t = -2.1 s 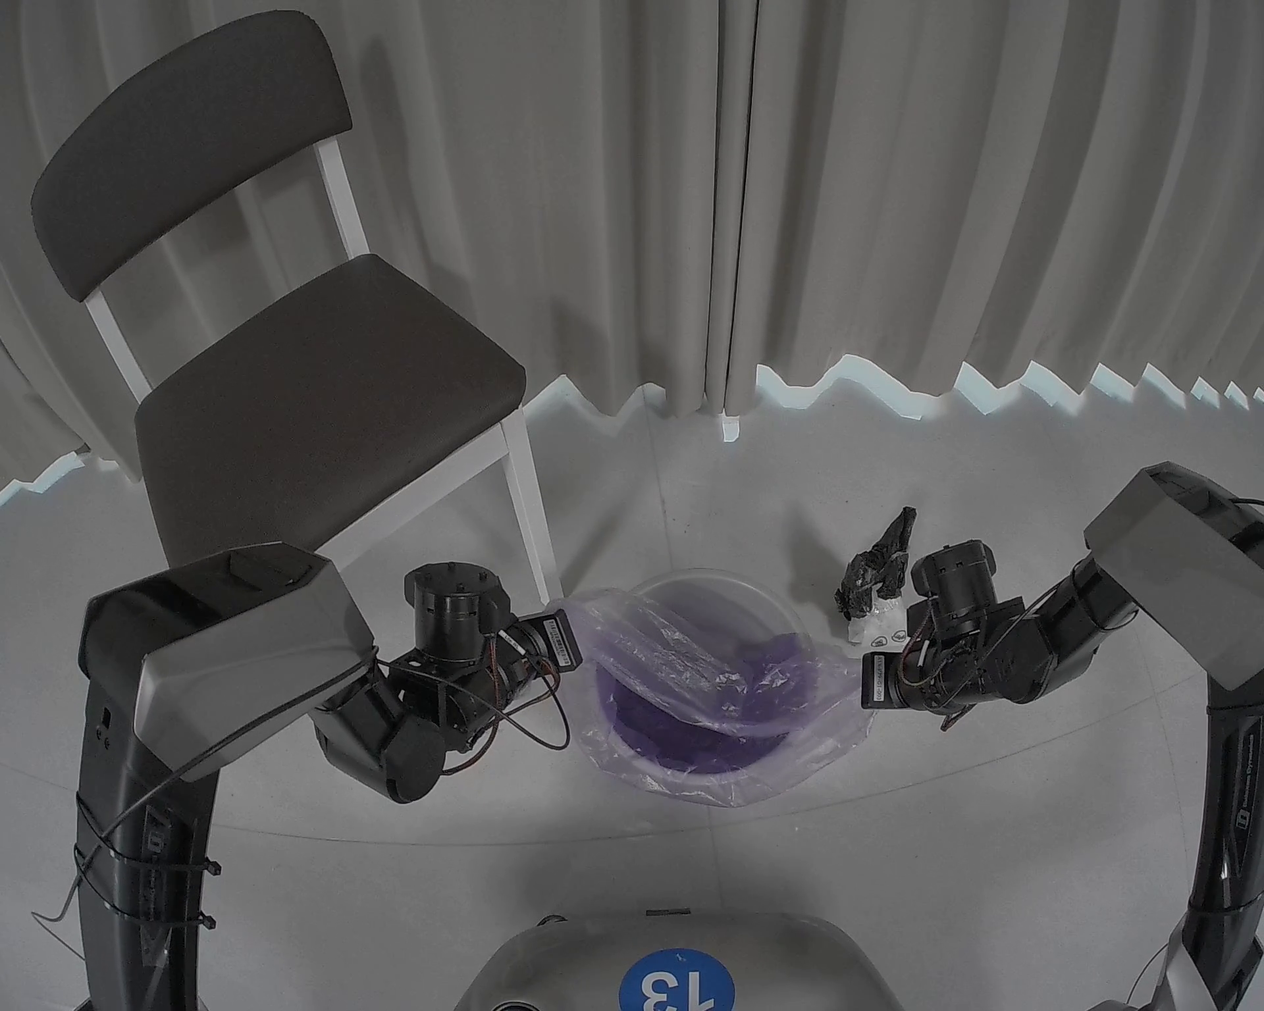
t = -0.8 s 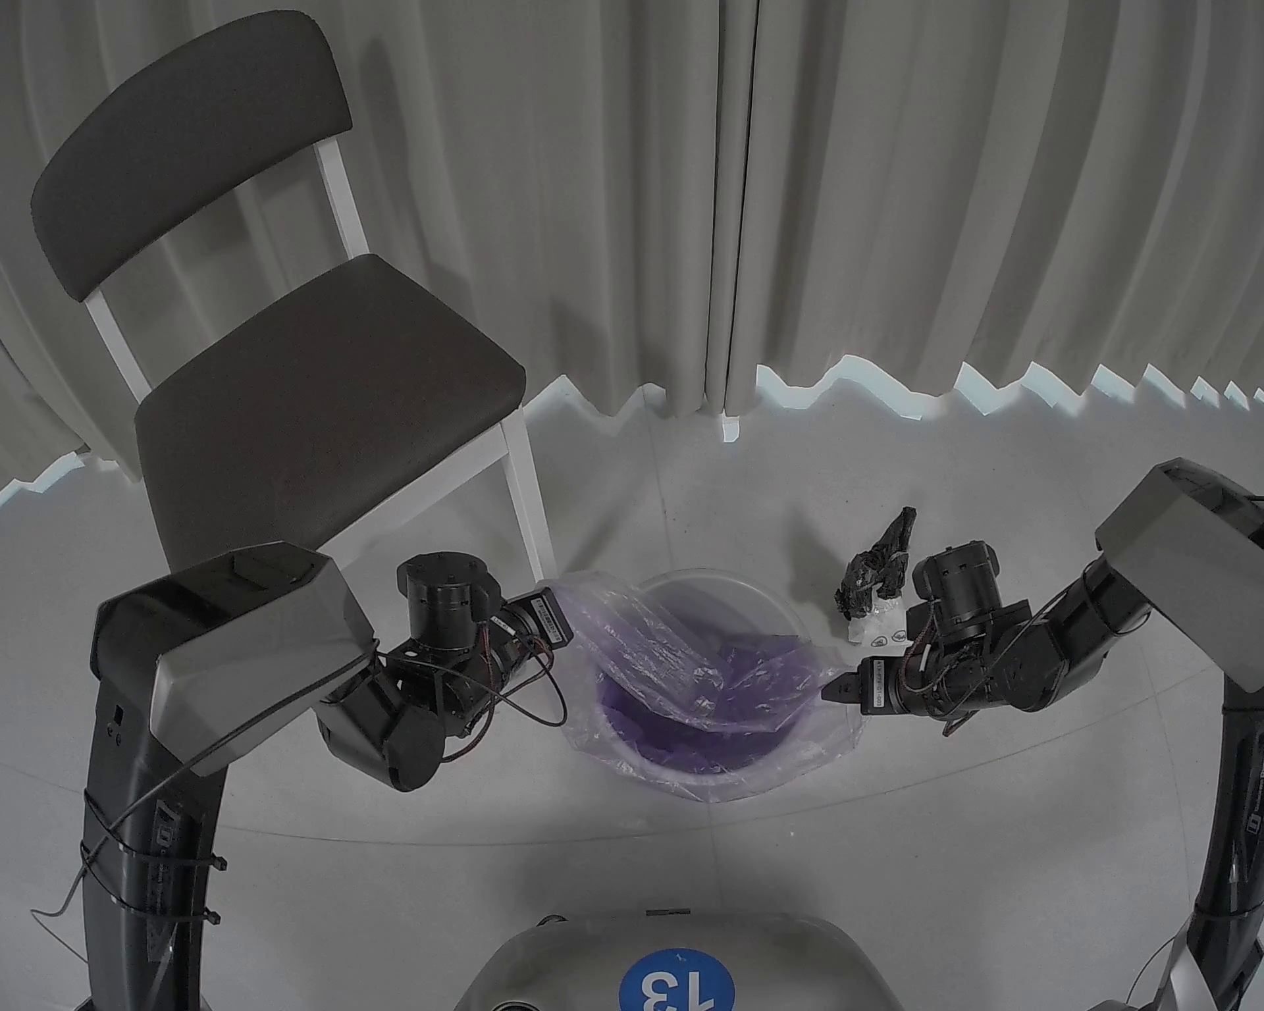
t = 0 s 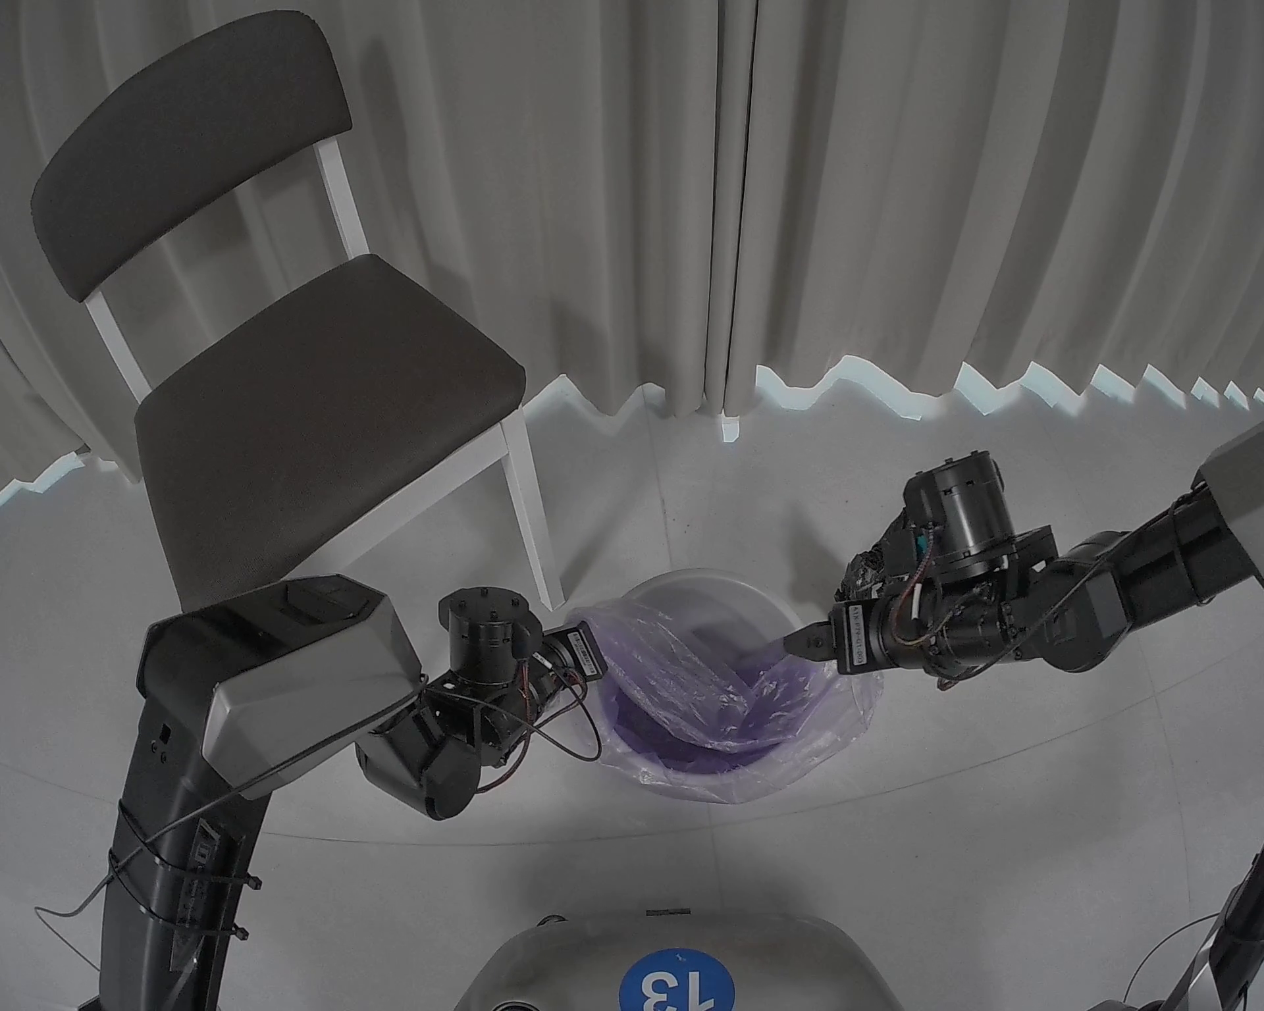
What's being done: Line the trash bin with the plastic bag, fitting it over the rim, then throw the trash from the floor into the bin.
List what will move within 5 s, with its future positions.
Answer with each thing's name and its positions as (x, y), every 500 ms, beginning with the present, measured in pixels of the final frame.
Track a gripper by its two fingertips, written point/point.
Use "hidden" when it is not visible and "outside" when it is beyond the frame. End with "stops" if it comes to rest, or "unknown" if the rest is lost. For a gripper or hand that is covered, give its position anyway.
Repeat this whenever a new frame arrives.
robot's left gripper: (581, 627)/(585, 626) (541, 634)/(607, 617) (496, 638)/(575, 631) (487, 662)/(565, 663) (502, 687)/(578, 688) (488, 671)/(564, 669) (492, 671)/(568, 668) (498, 683)/(574, 681) (501, 692)/(577, 691) (498, 680)/(574, 679) (495, 670)/(573, 670)
robot's right gripper: (782, 651)/(874, 638) (705, 677)/(800, 645) (676, 705)/(771, 663) (704, 707)/(796, 657) (808, 686)/(897, 645) (854, 729)/(936, 697) (840, 706)/(918, 683) (830, 713)/(903, 694) (824, 722)/(896, 702) (850, 726)/(925, 703) (864, 693)/(945, 666)

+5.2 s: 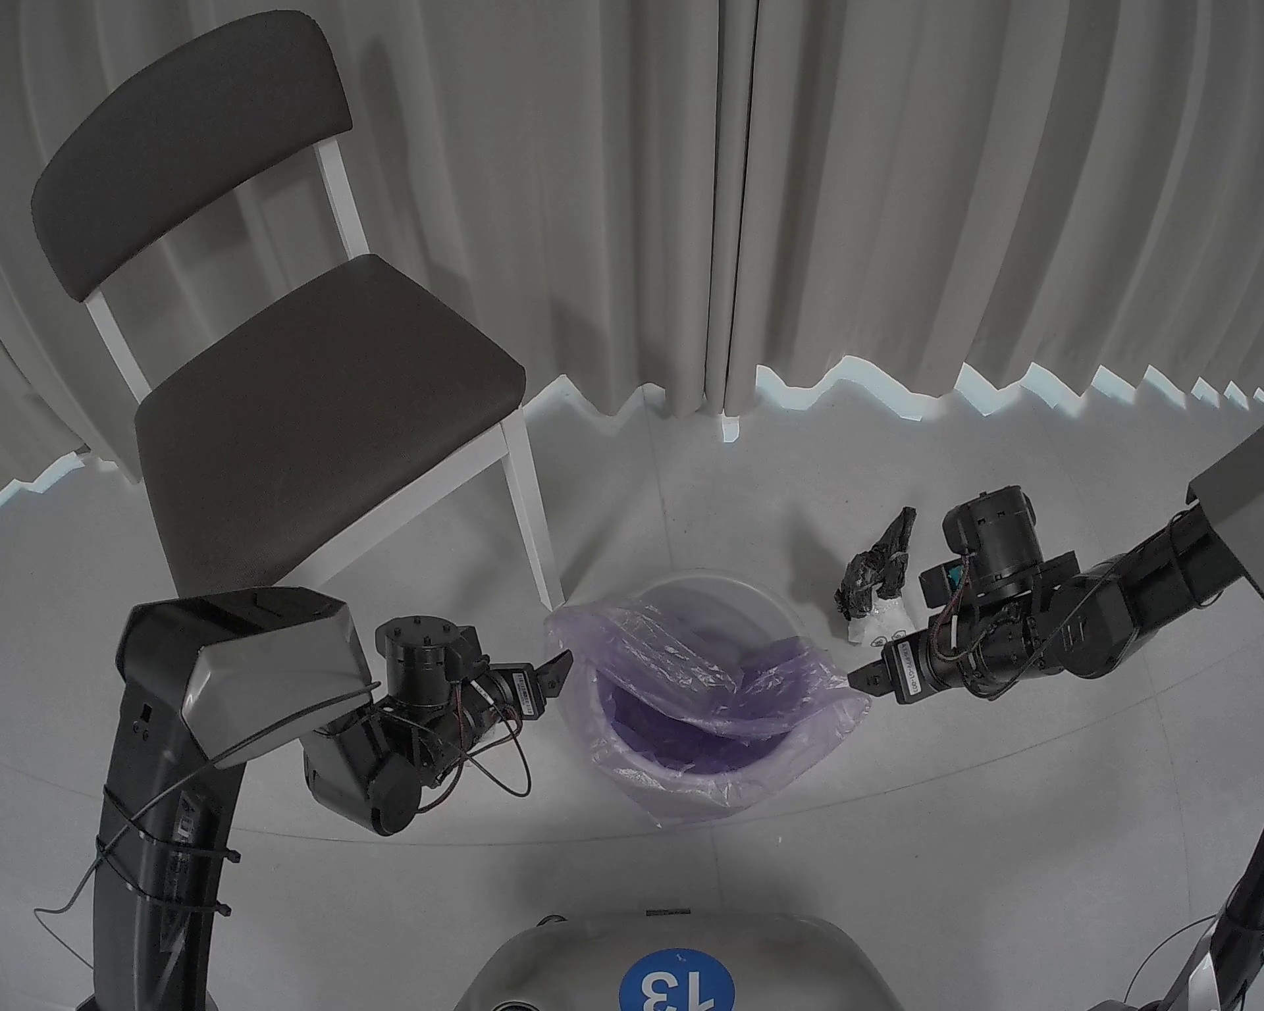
translucent purple plastic bag: (701, 707) (701, 707) (699, 707) (696, 707) (695, 707) (693, 705) (694, 702) (696, 696) (703, 682) (713, 666) (720, 655)
robot's left gripper: (491, 658)/(570, 657) (481, 601)/(566, 602) (451, 540)/(544, 543) (443, 535)/(541, 542) (440, 529)/(537, 536) (436, 529)/(533, 535) (436, 534)/(532, 542) (424, 525)/(522, 538) (431, 528)/(530, 544) stops
robot's right gripper: (852, 680)/(936, 649) (781, 662)/(872, 620) (731, 674)/(819, 612) (710, 738)/(787, 668) (699, 766)/(769, 697) (699, 761)/(765, 694) (730, 718)/(734, 715) (746, 681)/(750, 678) (767, 593)/(770, 591) (790, 522)/(794, 520) (789, 492)/(793, 490)

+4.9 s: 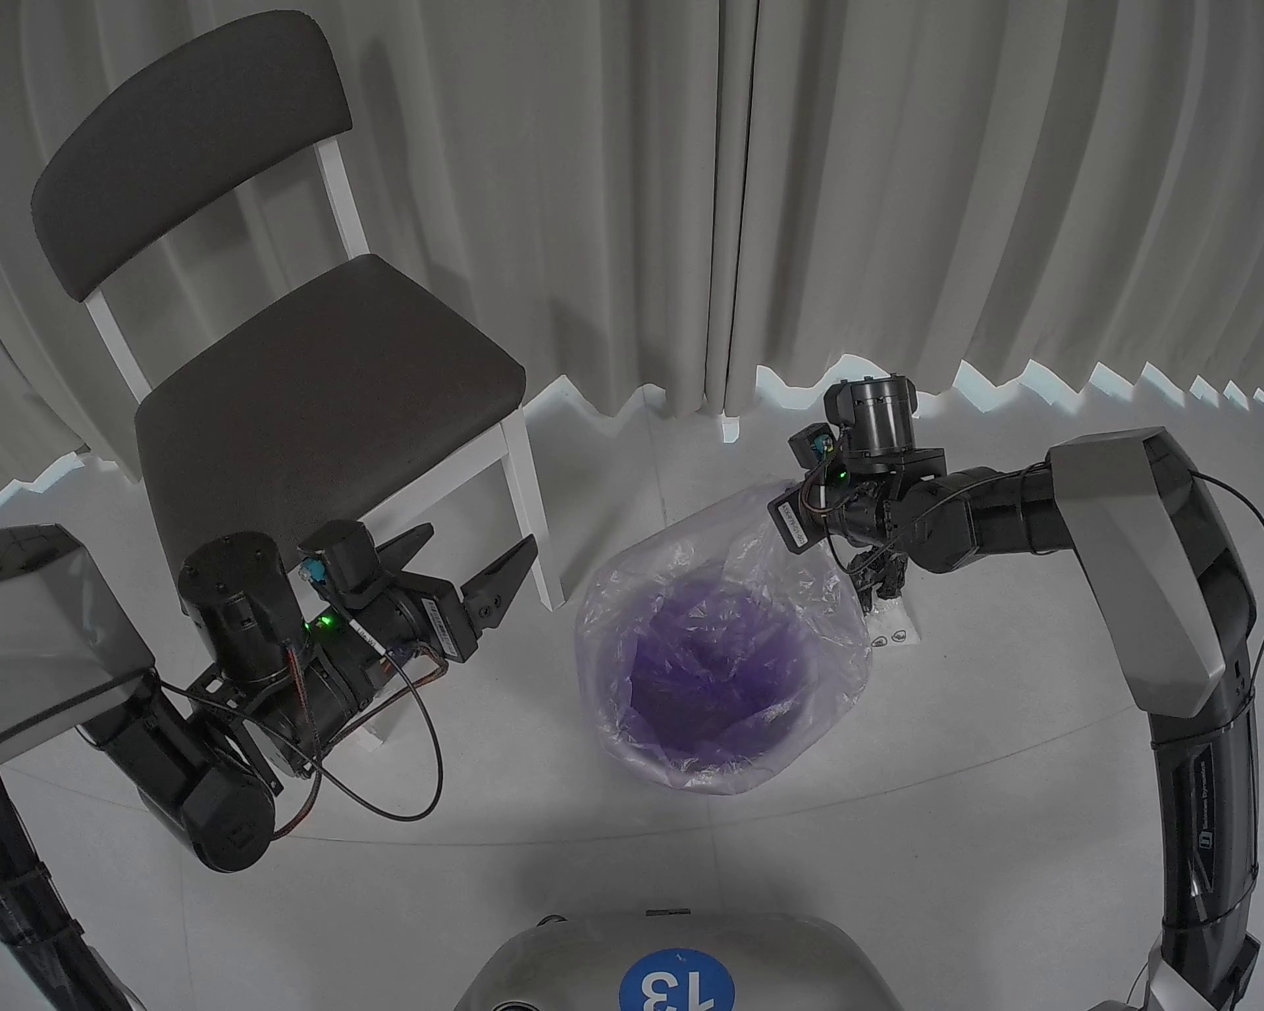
translucent purple plastic bag: (721, 654) (716, 660) (711, 665) (711, 665) (711, 665) (711, 669) (713, 688) (715, 711) stops
round white trash bin: (703, 681) (703, 681) (703, 681) (703, 681) (703, 681) (703, 684) (705, 705) (707, 729) stops
robot's left gripper: (435, 535)/(534, 552) (438, 536)/(537, 554) (444, 516)/(545, 535) (459, 522)/(560, 551) (468, 504)/(574, 535) (490, 537)/(601, 561) (519, 570)/(630, 596) (540, 616)/(646, 664) (584, 547)/(685, 592) (642, 517)/(738, 558) (668, 548)/(756, 588)
robot's right gripper: (791, 497)/(794, 494) (753, 512)/(818, 476) (751, 532)/(833, 501) (785, 516)/(875, 500) (871, 493)/(968, 477) (937, 554)/(1033, 526) (933, 617)/(1028, 574) (918, 607)/(1014, 569) (848, 602)/(941, 569) (825, 587)/(908, 563) (813, 598)/(889, 578)

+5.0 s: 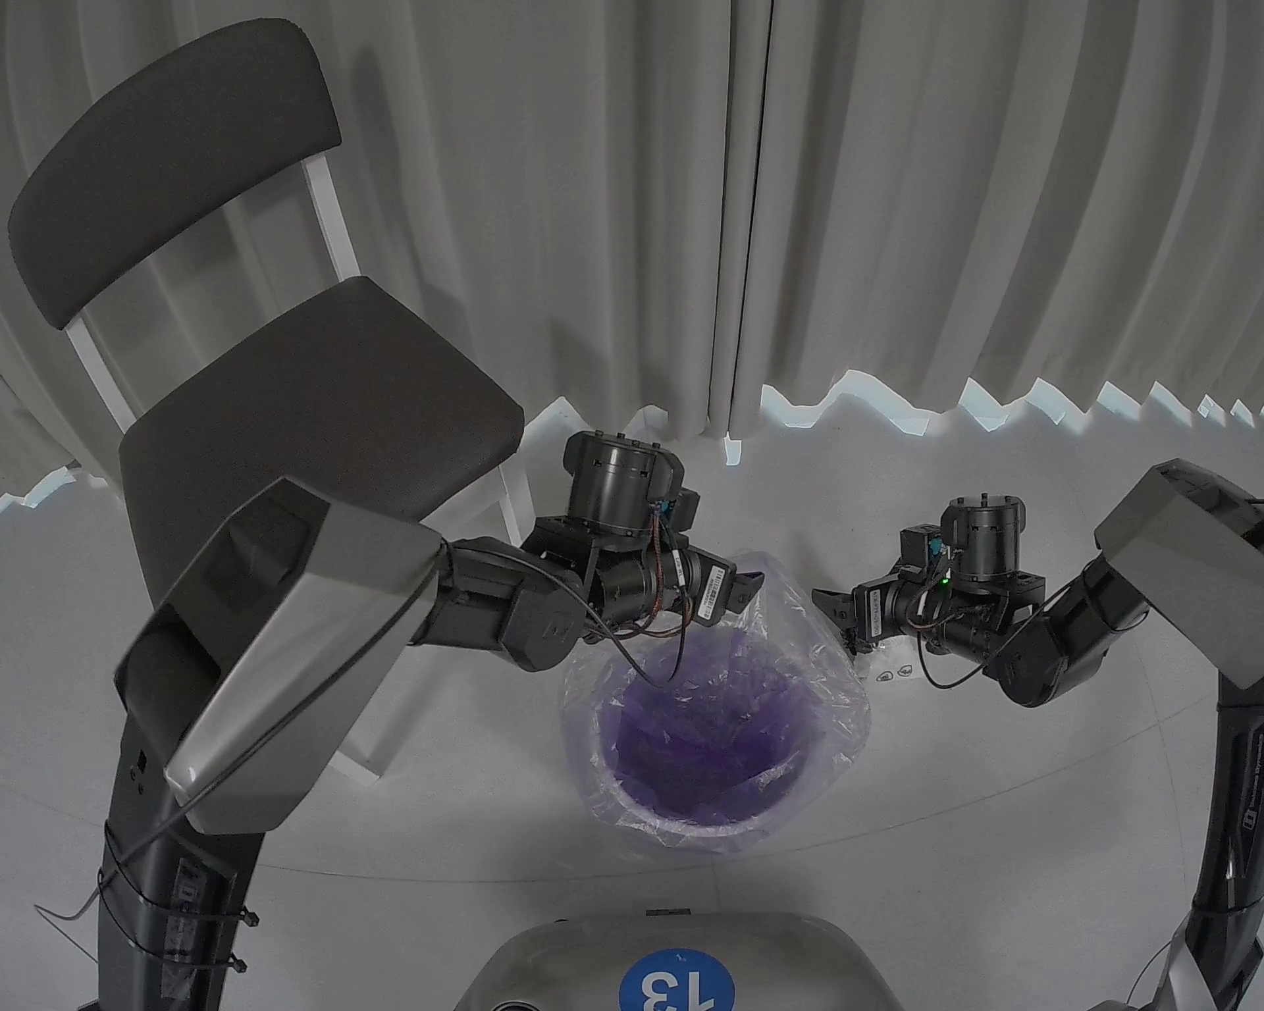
translucent purple plastic bag: (715, 711) (713, 711) (712, 712) (711, 715) (711, 725) (723, 760) (733, 758) (737, 752) (735, 754) (733, 756) (723, 763)
round white trash bin: (707, 729) (707, 729) (707, 729) (707, 729) (707, 736) (723, 772) stops
robot's left gripper: (668, 548)/(756, 588) (646, 556)/(730, 591) (629, 568)/(710, 602) (602, 565)/(682, 596) (596, 572)/(675, 602) (588, 637)/(663, 668) (578, 587)/(659, 610) (549, 599)/(632, 623) (517, 615)/(605, 637) (494, 621)/(584, 643) (489, 631)/(579, 654)
robot's right gripper: (813, 598)/(889, 578) (795, 606)/(870, 586) (784, 605)/(860, 582) (793, 632)/(867, 609) (803, 630)/(874, 609) (801, 638)/(871, 618) (817, 633)/(886, 614) (822, 618)/(891, 612) (822, 631)/(889, 634) (849, 695)/(916, 685) (824, 679)/(890, 669)

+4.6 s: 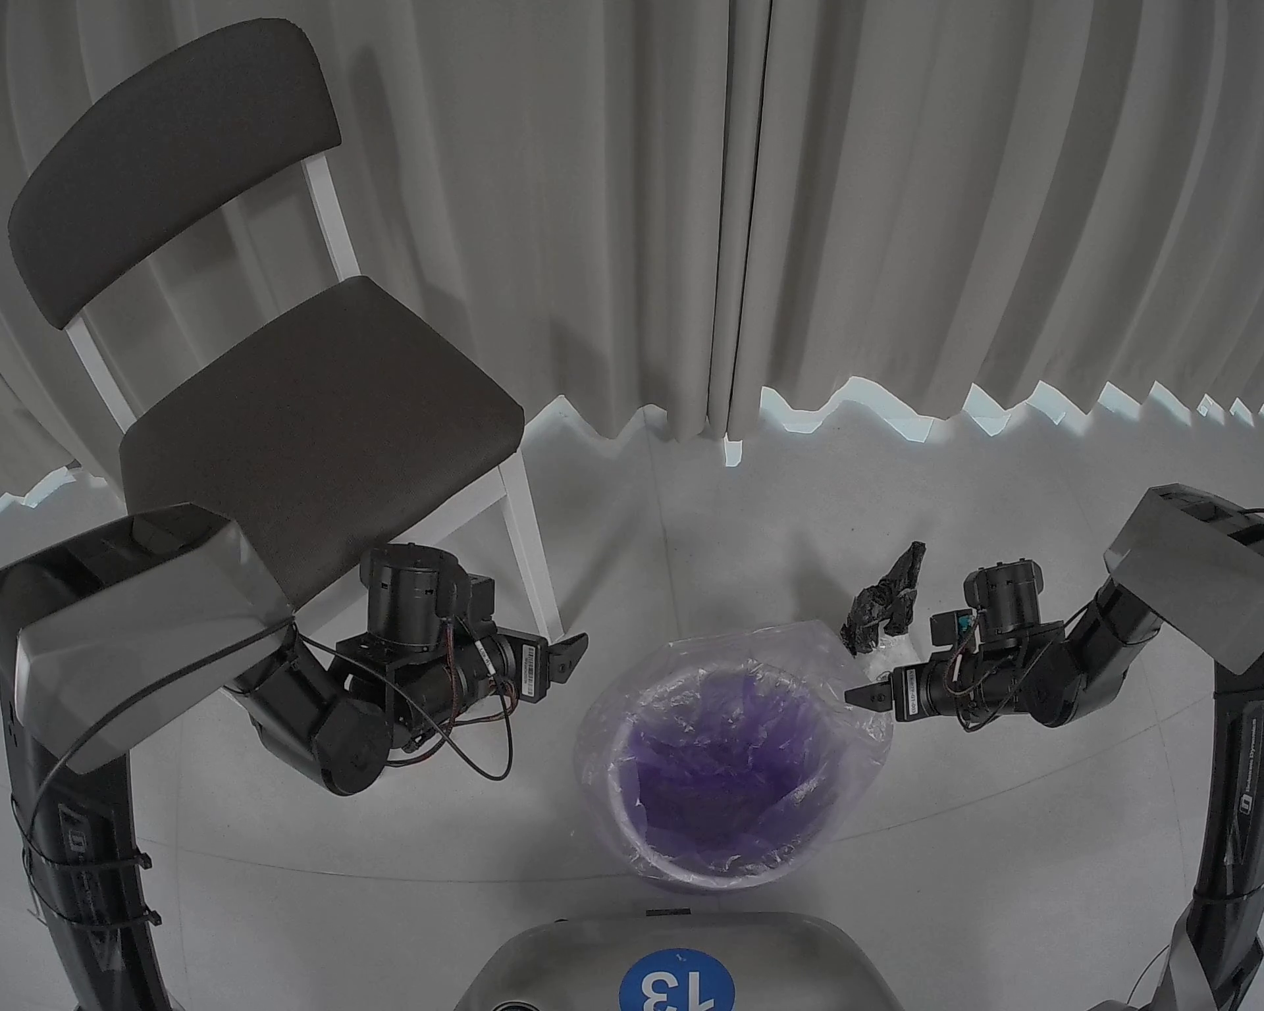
translucent purple plastic bag: (733, 756) (721, 764) (715, 764) (715, 762) (715, 762) (715, 768) (716, 770) (717, 770) (715, 767) (715, 765) (713, 737)
round white trash bin: (725, 774) (725, 774) (725, 774) (725, 774) (725, 774) (725, 774) (725, 774) (725, 774) (725, 774) (725, 774) (723, 742)
robot's left gripper: (492, 626)/(583, 649) (488, 631)/(579, 654) (487, 638)/(578, 660) (506, 648)/(595, 672) (538, 681)/(620, 704) (540, 683)/(617, 707) (508, 672)/(585, 693) (490, 655)/(573, 674) (491, 642)/(579, 663) (504, 640)/(595, 663) (504, 638)/(599, 659)
robot's right gripper: (848, 700)/(915, 689) (817, 676)/(882, 666) (778, 653)/(844, 642) (835, 621)/(902, 615) (856, 618)/(925, 610) (869, 620)/(938, 611) (870, 672)/(938, 657) (848, 720)/(915, 700) (819, 692)/(884, 675) (813, 638)/(877, 626) (862, 681)/(928, 668)

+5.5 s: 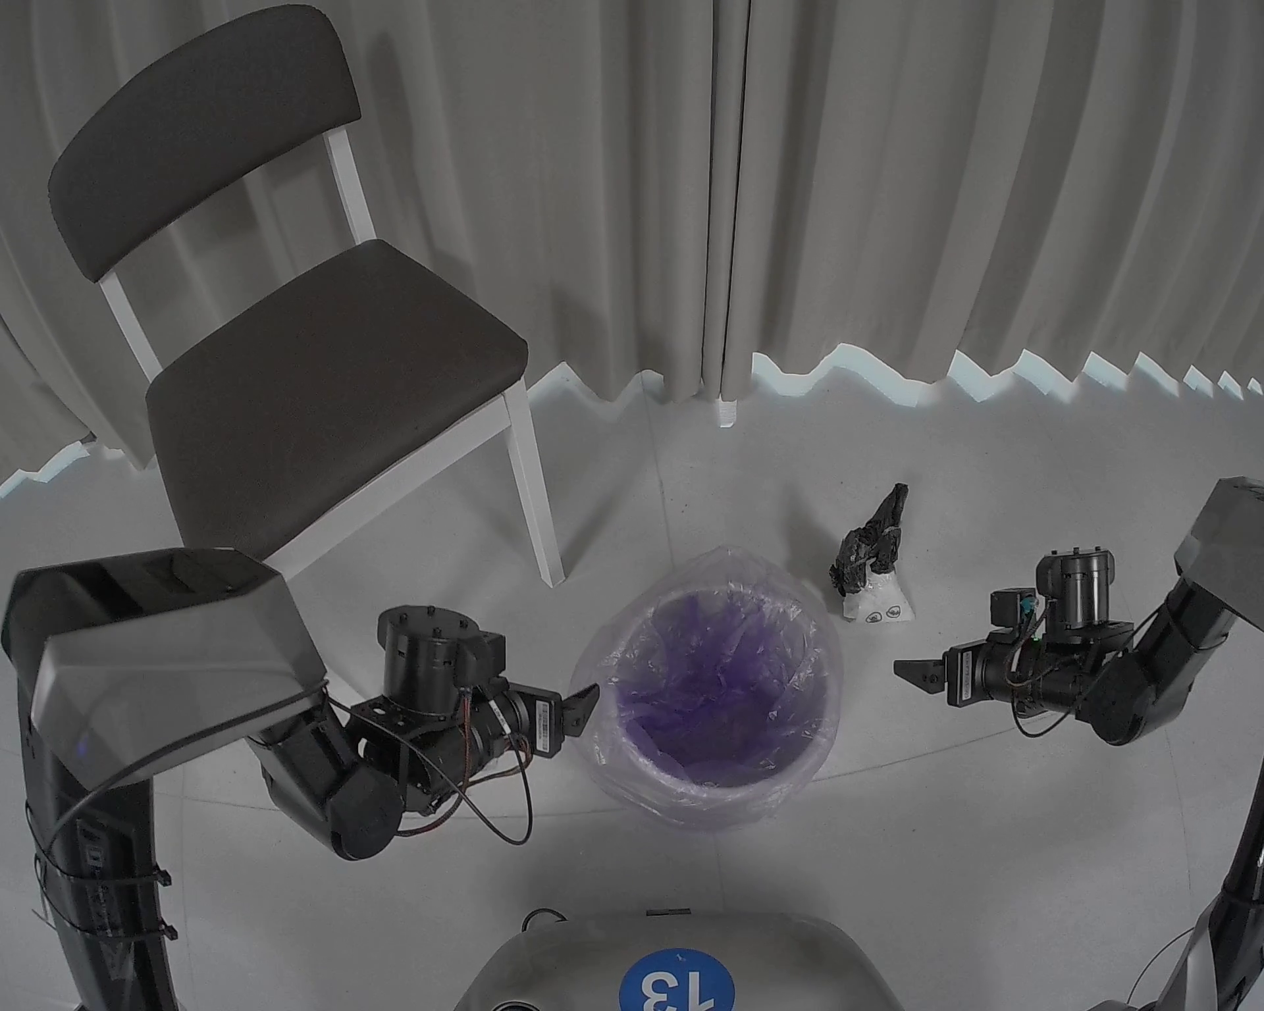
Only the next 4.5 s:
robot's left gripper: (503, 684)/(596, 706) (517, 722)/(604, 746) (531, 687)/(613, 711) (520, 686)/(601, 707) (507, 675)/(595, 692) (478, 648)/(574, 662) (456, 628)/(555, 640) (453, 616)/(554, 625) (447, 609)/(550, 617) (423, 604)/(533, 613)
robot's right gripper: (897, 672)/(966, 657) (911, 650)/(981, 635) (923, 632)/(992, 619) (920, 652)/(988, 640) (889, 713)/(957, 690) (843, 796)/(914, 756) (826, 763)/(893, 730) (839, 695)/(903, 674) (879, 728)/(942, 711) (950, 692)/(1015, 675)

